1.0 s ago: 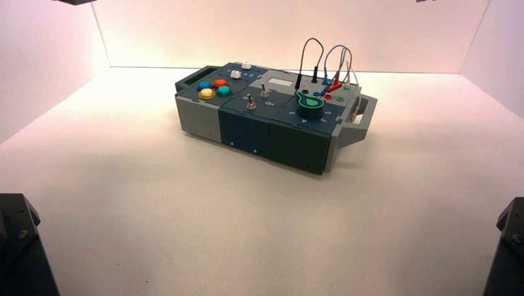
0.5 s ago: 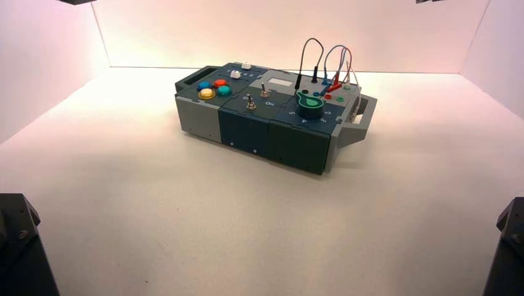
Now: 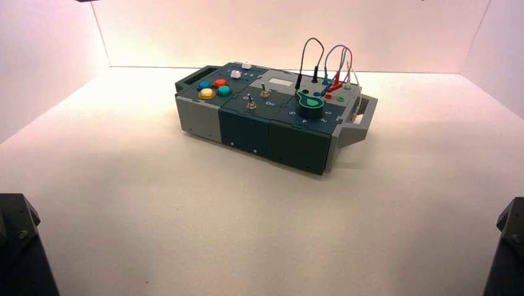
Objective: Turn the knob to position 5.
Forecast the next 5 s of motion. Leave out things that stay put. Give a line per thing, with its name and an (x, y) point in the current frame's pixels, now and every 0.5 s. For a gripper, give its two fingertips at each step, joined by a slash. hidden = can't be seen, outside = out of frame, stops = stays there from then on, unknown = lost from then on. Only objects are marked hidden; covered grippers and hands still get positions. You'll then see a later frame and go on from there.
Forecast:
robot's left gripper: outside outside outside (134, 9)/(134, 9) (137, 11)/(137, 11) (140, 16)/(140, 16) stops
robot's right gripper: outside outside (382, 13)/(414, 9) (385, 21)/(401, 18) (360, 44)/(361, 44) (342, 59)/(342, 59) (326, 72)/(327, 72) (320, 81)/(321, 81) (312, 90)/(313, 89) (296, 93)/(297, 93) (295, 95)/(296, 95)

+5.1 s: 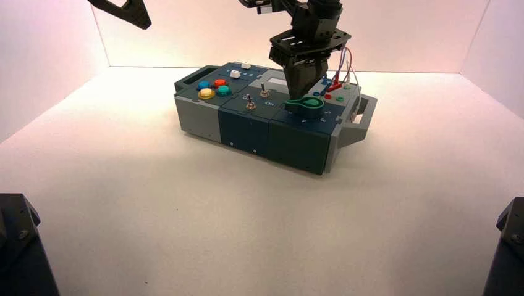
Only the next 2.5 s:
robot's left gripper: (141, 19)/(141, 19) (142, 20)/(142, 20) (142, 23)/(142, 23) (144, 22)/(144, 23) (145, 31)/(145, 31) (146, 38)/(146, 38)
robot's right gripper: (295, 95)/(296, 95) (294, 93)/(294, 93) (295, 72)/(295, 72) (308, 60)/(308, 59) (322, 43)/(322, 43) (327, 52)/(328, 52)

